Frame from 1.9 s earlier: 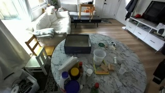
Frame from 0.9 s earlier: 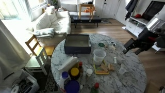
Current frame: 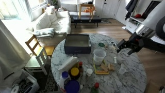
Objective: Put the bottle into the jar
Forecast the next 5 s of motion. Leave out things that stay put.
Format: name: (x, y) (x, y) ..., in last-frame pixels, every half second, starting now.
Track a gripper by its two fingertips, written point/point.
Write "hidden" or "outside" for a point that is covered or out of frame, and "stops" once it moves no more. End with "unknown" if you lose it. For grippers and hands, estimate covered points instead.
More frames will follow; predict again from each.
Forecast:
green bottle with red cap: (95, 90) (95, 90) (95, 90) (95, 90) (95, 90) (95, 90) (95, 90) (95, 90) (96, 88) (101, 84) (106, 81)
gripper: (128, 54)/(118, 52) (117, 58)/(109, 57) (112, 68)/(103, 68) (112, 69)/(103, 69) (109, 81)/(98, 77) (103, 85)/(96, 81) (104, 88)/(94, 82) (102, 91)/(94, 87) (99, 90)/(94, 87) (104, 84)/(100, 82) (115, 79)/(110, 78)

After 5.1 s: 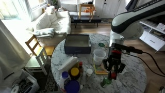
green bottle with red cap: (107, 81) (109, 70) (110, 59) (106, 54) (103, 49) (99, 50) (97, 51) (98, 51) (102, 58) (102, 58) (101, 52)
large clear plastic jar: (99, 57) (99, 57) (99, 57) (99, 57) (99, 57) (99, 57) (98, 57) (98, 57) (101, 58) (102, 56) (100, 51)
gripper: (115, 80)/(110, 78) (117, 73)/(112, 73) (119, 54)/(114, 53) (112, 45)/(108, 44) (108, 45)/(104, 45) (103, 47)/(99, 46) (101, 47)/(98, 46) (101, 47)/(97, 46) (103, 48)/(97, 46) (106, 47)/(96, 44) (107, 47)/(96, 44)

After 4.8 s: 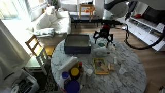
green bottle with red cap: (102, 53) (100, 50) (99, 48) stops
large clear plastic jar: (101, 51) (99, 49) (98, 48) stops
gripper: (107, 47)/(96, 44) (107, 47)/(96, 44) (107, 47)/(96, 44) (111, 43)/(101, 41) (110, 43)/(101, 41) (109, 43)/(101, 41) (107, 43)/(100, 40) (107, 44)/(100, 41) (105, 45)/(99, 43) (102, 46)/(99, 45) (99, 45)/(98, 44)

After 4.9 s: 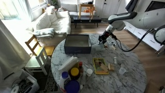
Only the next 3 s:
green bottle with red cap: (99, 48) (99, 47) (101, 45) (104, 45) stops
large clear plastic jar: (98, 47) (98, 46) (101, 45) (103, 46) stops
gripper: (99, 45)/(98, 45) (98, 44)/(97, 44) (100, 43)/(100, 43) (102, 44)/(102, 44) (103, 45)/(102, 45) (104, 39)/(100, 40) (109, 30)/(103, 31)

